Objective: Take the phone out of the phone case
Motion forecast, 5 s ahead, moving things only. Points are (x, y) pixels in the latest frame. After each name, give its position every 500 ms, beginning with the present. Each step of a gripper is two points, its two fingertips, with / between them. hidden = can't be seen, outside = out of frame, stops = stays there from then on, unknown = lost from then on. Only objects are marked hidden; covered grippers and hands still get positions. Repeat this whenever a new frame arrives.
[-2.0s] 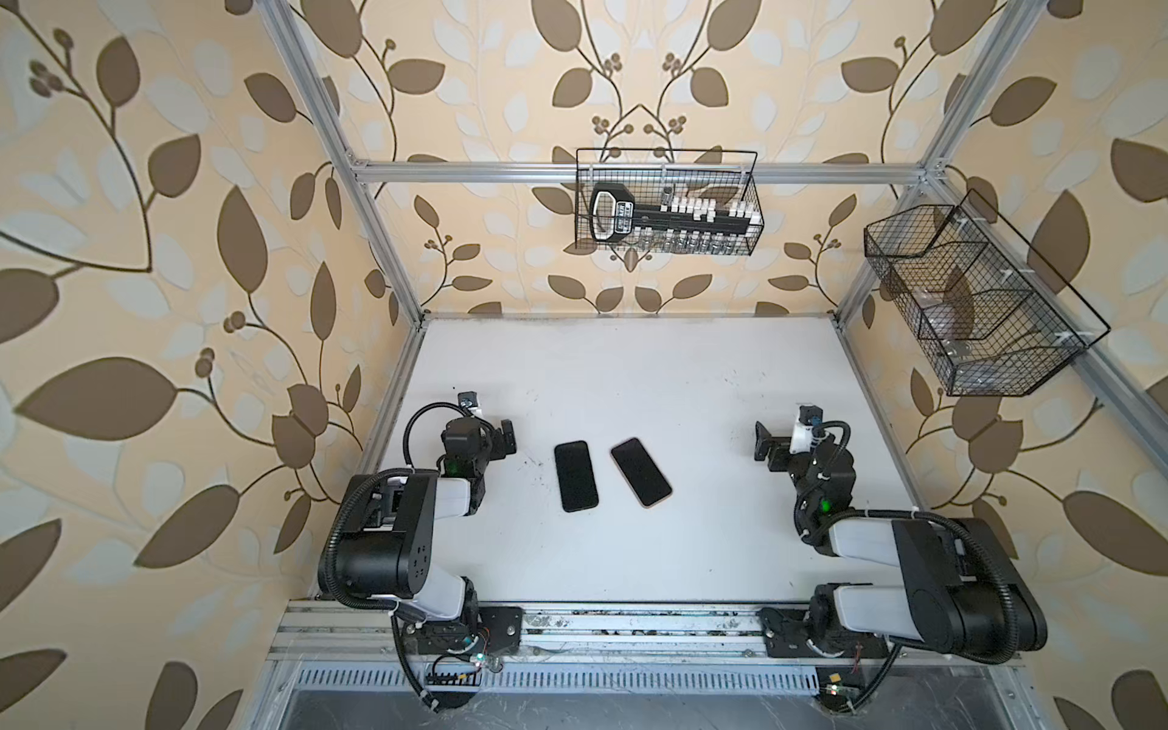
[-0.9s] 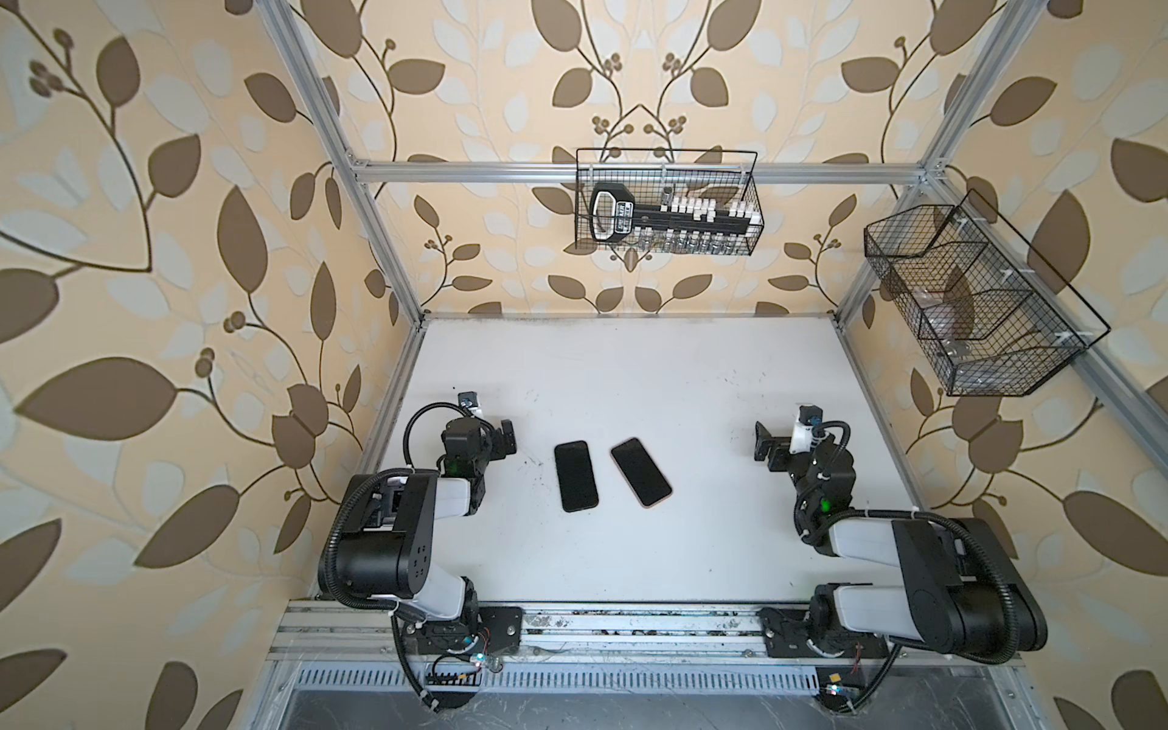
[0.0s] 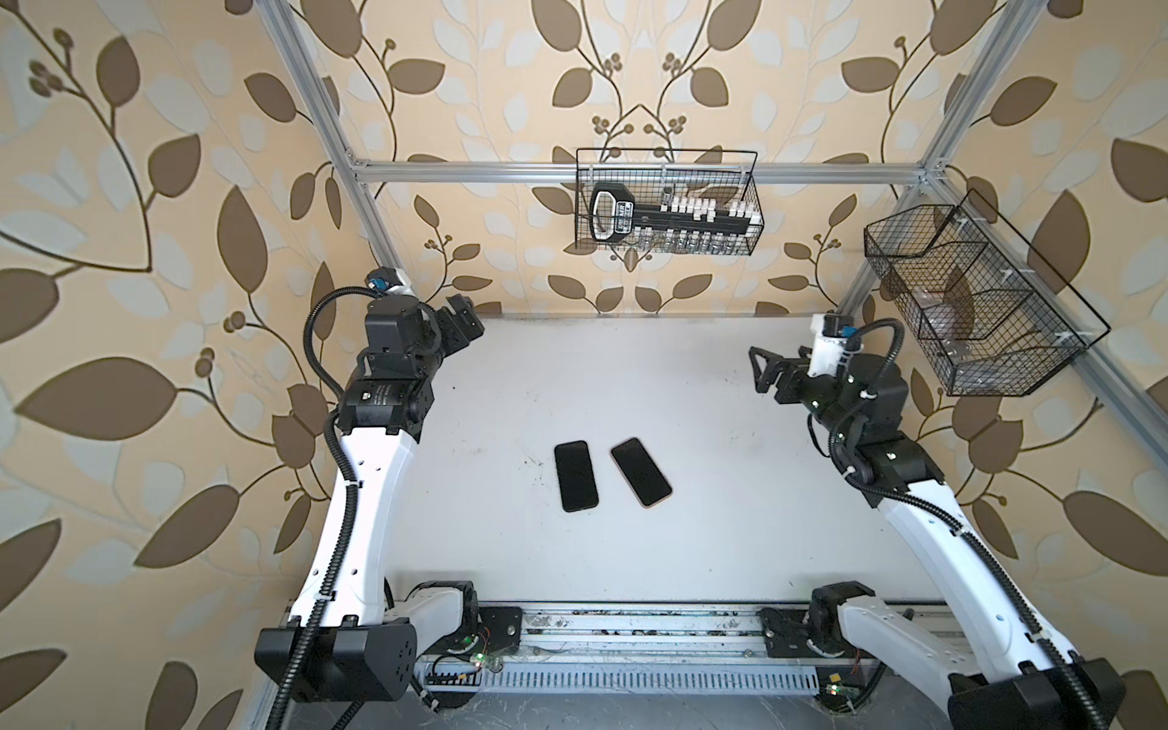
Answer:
robot's left gripper: (424, 328)/(471, 303) (471, 396)/(512, 373) stops
robot's right gripper: (751, 351)/(797, 351) (646, 456)/(687, 437) (634, 489)/(672, 467) (626, 488)/(665, 468) stops

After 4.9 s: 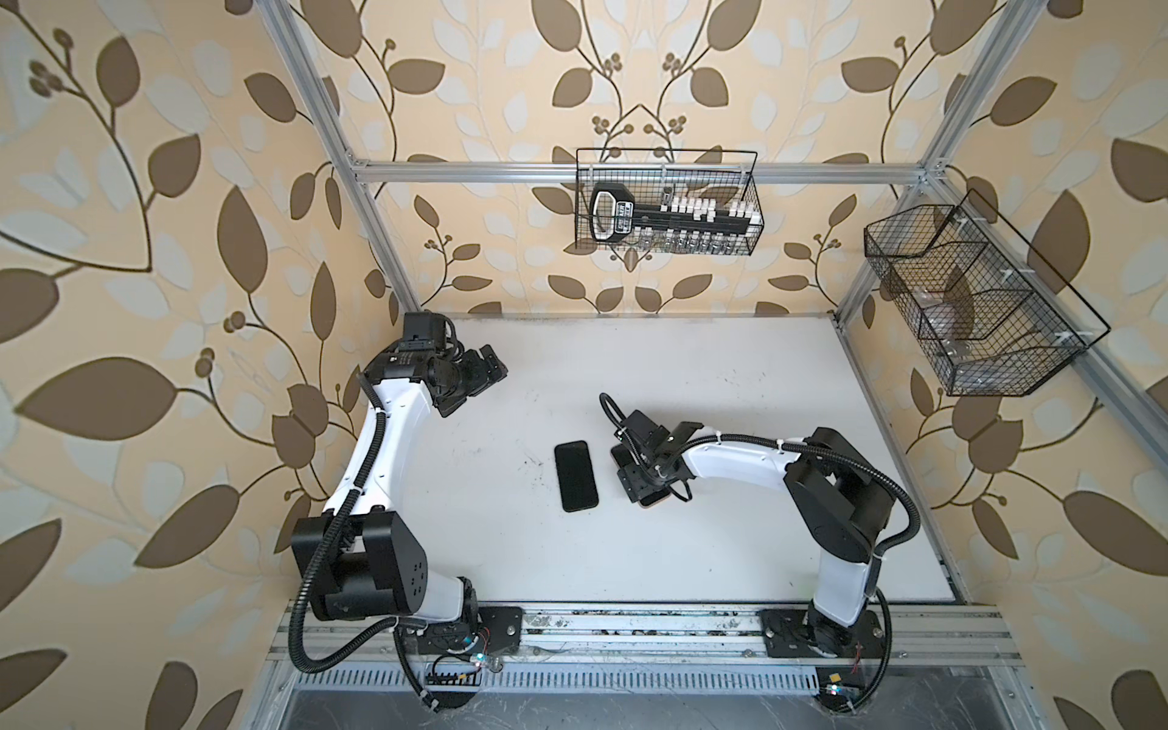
robot's left gripper: (467, 397)/(506, 370) (467, 397)/(506, 370) (467, 397)/(506, 370) (476, 402)/(513, 374) (564, 453)/(592, 422) (593, 449)/(617, 422) (609, 447)/(625, 429) (614, 444)/(626, 430) (617, 442)/(625, 433) (617, 437)/(622, 431) (618, 432)/(621, 429)
robot's right gripper: (629, 489)/(660, 473) (629, 489)/(660, 473) (632, 488)/(658, 473) (644, 488)/(670, 475) (643, 480)/(670, 468) (631, 475)/(657, 462) (627, 470)/(653, 458) stops

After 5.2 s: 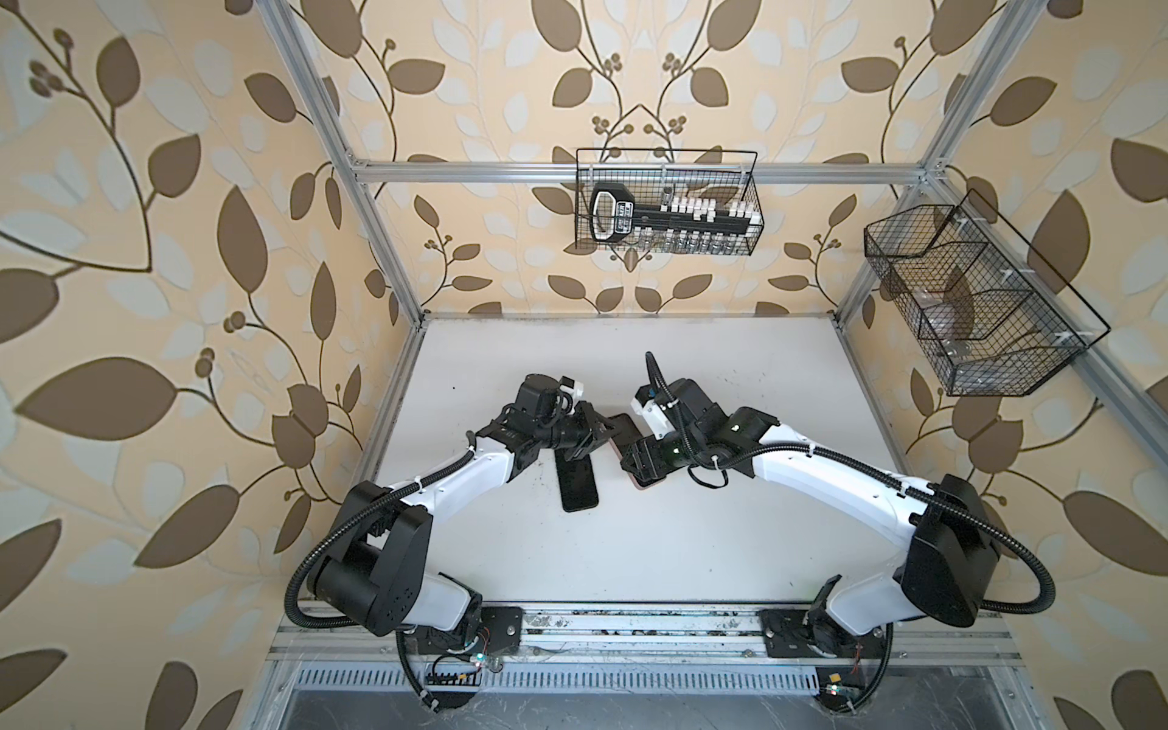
black phone in pink case: (635, 449) (635, 429) (635, 409) (633, 383) (636, 369) stops
robot's left gripper: (618, 432)/(621, 429) (623, 425)/(625, 422) (619, 401)/(621, 398) (618, 338)/(618, 336) (616, 353)/(615, 351) (613, 356)/(612, 353) stops
robot's right gripper: (624, 465)/(649, 455) (627, 453)/(663, 441) (665, 430)/(692, 427) (669, 435)/(683, 434) (649, 433)/(662, 428) (640, 413)/(652, 410) (629, 406)/(638, 404) stops

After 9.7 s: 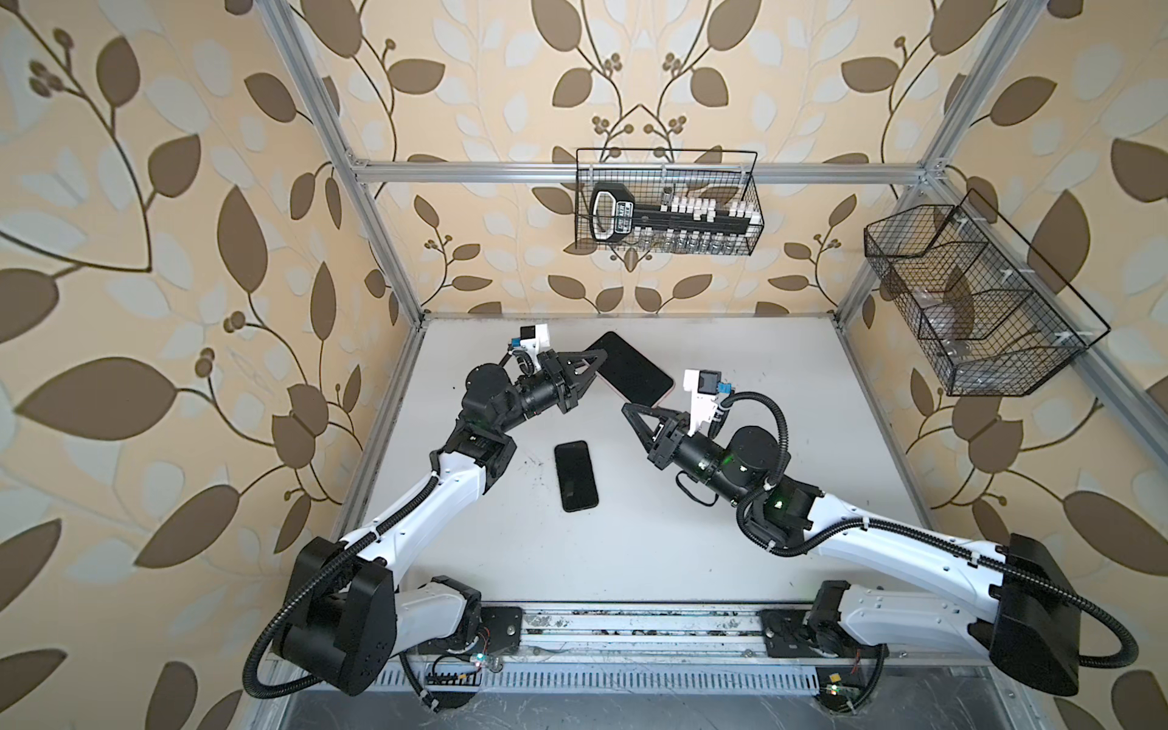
robot's right gripper: (625, 408)/(628, 407) (625, 408)/(629, 406) (626, 411)/(631, 408) (629, 419)/(634, 415) (641, 421)/(650, 415) (636, 436)/(647, 428) (625, 406)/(632, 406) (619, 414)/(625, 413) (630, 406)/(637, 405) (640, 398)/(642, 401) (630, 407)/(632, 409)

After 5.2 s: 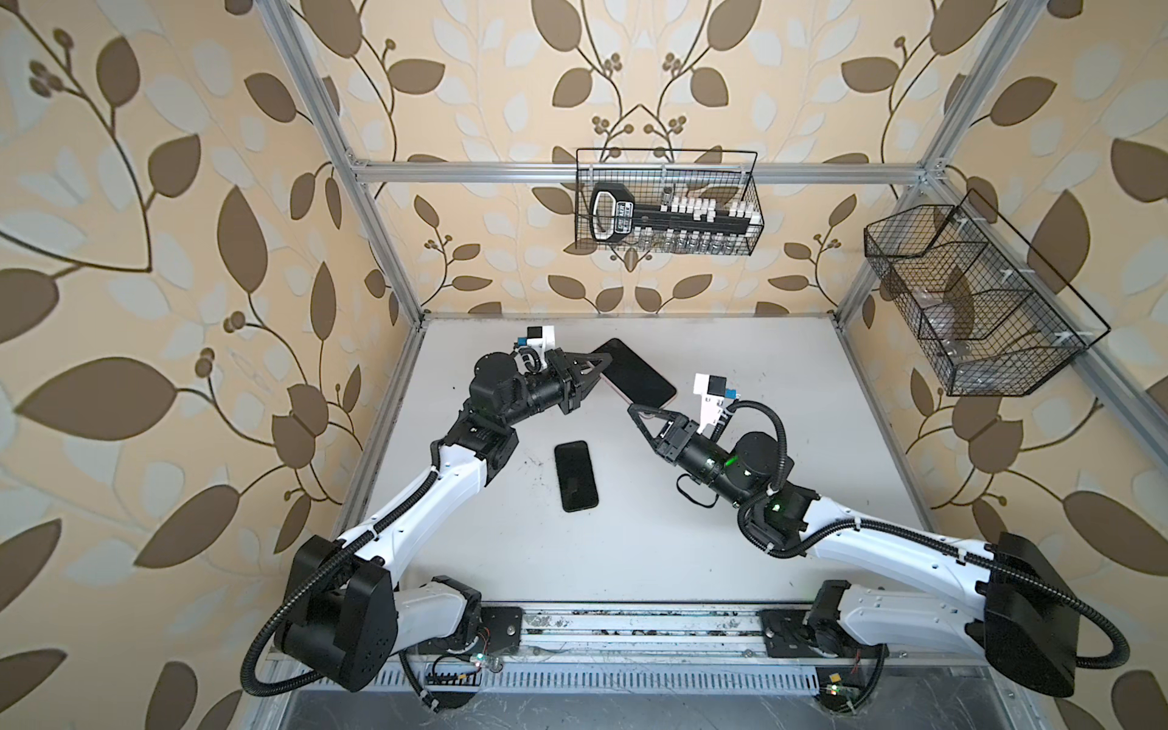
robot's right gripper: (630, 408)/(631, 410) (629, 409)/(631, 410) (629, 412)/(632, 412) (628, 418)/(632, 416) (630, 426)/(634, 423) (651, 426)/(660, 421) (642, 438)/(648, 433) (632, 410)/(634, 413) stops

